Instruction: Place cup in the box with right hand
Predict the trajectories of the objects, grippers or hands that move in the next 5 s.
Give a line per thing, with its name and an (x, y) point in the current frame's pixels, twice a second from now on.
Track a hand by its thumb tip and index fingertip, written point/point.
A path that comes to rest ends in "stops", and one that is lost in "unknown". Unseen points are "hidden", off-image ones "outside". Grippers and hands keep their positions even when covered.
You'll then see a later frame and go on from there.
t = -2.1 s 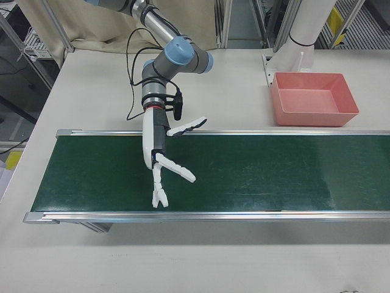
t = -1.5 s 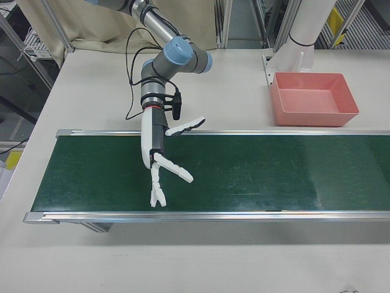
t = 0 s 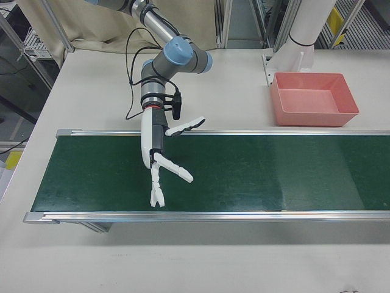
white five-fingered robot hand: (204, 119)/(192, 181) (213, 117)/(204, 180) (241, 116)/(239, 173) (273, 115)/(277, 165) (292, 116)/(296, 165) (311, 118)/(314, 165) (291, 121)/(290, 169) (270, 125)/(265, 172) (253, 128)/(245, 175) (250, 127)/(243, 175) (247, 127)/(240, 175)

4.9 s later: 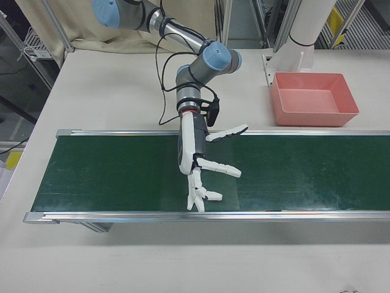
blue plastic cup: hidden hidden hidden hidden hidden hidden hidden (389, 185) (384, 184) (377, 182) (370, 181)
white five-fingered robot hand: (247, 127)/(240, 175) (246, 128)/(237, 180) (244, 129)/(234, 185) (243, 130)/(230, 190) (247, 132)/(236, 189) (250, 135)/(242, 188) (255, 139)/(247, 193) (259, 144)/(251, 201) (262, 147)/(254, 203) (263, 149)/(257, 202) (264, 151)/(259, 201)

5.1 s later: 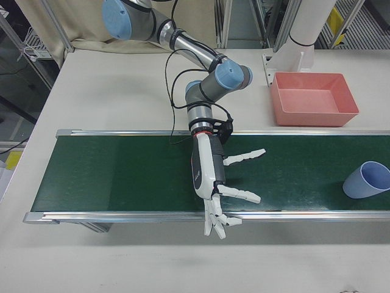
blue plastic cup: (368, 180) (357, 180) (345, 180) (333, 180) (319, 180) (305, 179) (292, 179) (280, 179) (268, 179) (262, 178) (256, 177)
white five-fingered robot hand: (264, 151)/(260, 200) (267, 152)/(262, 203) (269, 153)/(264, 205) (271, 154)/(266, 206) (274, 154)/(269, 205) (276, 154)/(272, 205) (276, 154)/(273, 204) (276, 155)/(273, 204) (276, 155)/(272, 204) (273, 159)/(268, 204) (271, 162)/(265, 203)

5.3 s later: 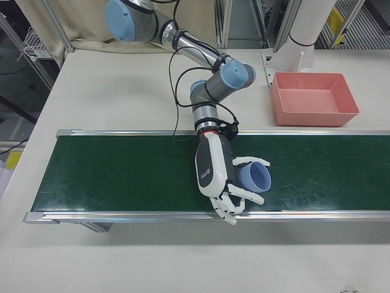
blue plastic cup: (253, 177) (279, 141) (310, 106) (360, 71) (348, 67) (337, 64) (329, 63) (324, 64) (321, 65) hidden hidden
white five-fingered robot hand: (269, 164)/(263, 202) (295, 127)/(295, 166) (323, 89)/(332, 129) (365, 51)/(386, 91) (352, 50)/(370, 83) (338, 48)/(353, 75) (330, 47)/(342, 72) (324, 45)/(337, 74) (321, 45)/(332, 76) (325, 51)/(329, 79) (329, 45)/(333, 75)

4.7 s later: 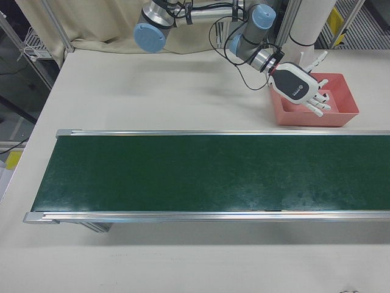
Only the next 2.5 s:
white five-fingered robot hand: (326, 53)/(327, 81) (330, 40)/(336, 72) (322, 36)/(337, 72) (283, 47)/(301, 86) (220, 68)/(227, 112) (157, 89)/(153, 138)

